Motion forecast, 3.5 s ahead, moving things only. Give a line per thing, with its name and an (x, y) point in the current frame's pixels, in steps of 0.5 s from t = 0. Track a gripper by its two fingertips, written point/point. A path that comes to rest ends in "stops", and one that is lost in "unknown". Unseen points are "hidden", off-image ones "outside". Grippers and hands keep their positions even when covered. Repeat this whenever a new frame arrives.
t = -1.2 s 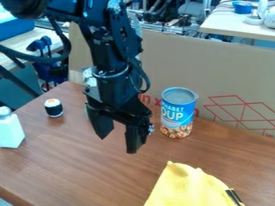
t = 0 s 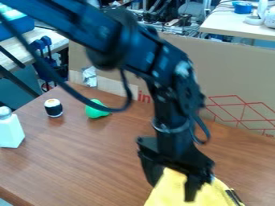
yellow cloth: (195, 204) (195, 204) (195, 204) (205, 203) (224, 192) (235, 178) (239, 170) (242, 164)
black robot gripper: (154, 187)/(189, 201) (181, 204)/(221, 204) (167, 204)/(206, 204) (170, 204)/(208, 204) (193, 199)/(228, 204) (209, 180)/(242, 194) (217, 160)/(251, 173) (224, 145)/(258, 156)

